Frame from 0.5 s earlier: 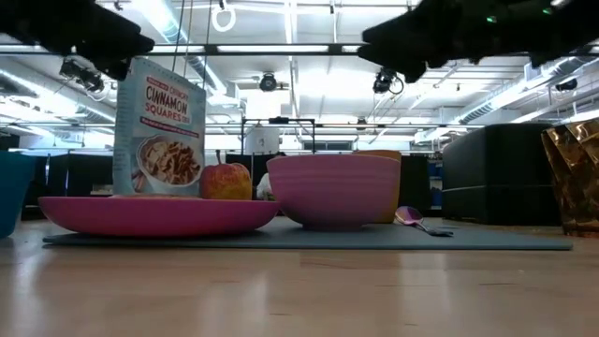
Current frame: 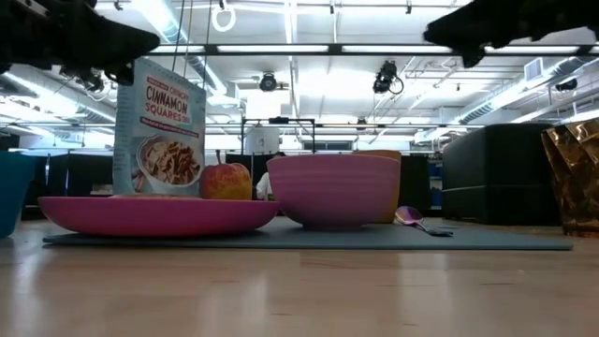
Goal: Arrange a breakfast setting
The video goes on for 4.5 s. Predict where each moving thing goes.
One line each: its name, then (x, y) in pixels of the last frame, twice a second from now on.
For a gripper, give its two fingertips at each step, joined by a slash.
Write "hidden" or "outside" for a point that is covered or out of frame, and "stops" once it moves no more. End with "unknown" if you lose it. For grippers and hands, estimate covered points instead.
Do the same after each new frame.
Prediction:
robot's left gripper: (159, 40)/(158, 39) (149, 62)/(149, 61) (142, 53)/(141, 52) (140, 65)/(139, 65) (134, 64)/(134, 64) (102, 45)/(102, 45) (130, 61)/(125, 57) stops
robot's right gripper: (422, 33)/(419, 40) (458, 45)/(458, 45) (470, 47)/(470, 47) (463, 91)/(463, 91) stops

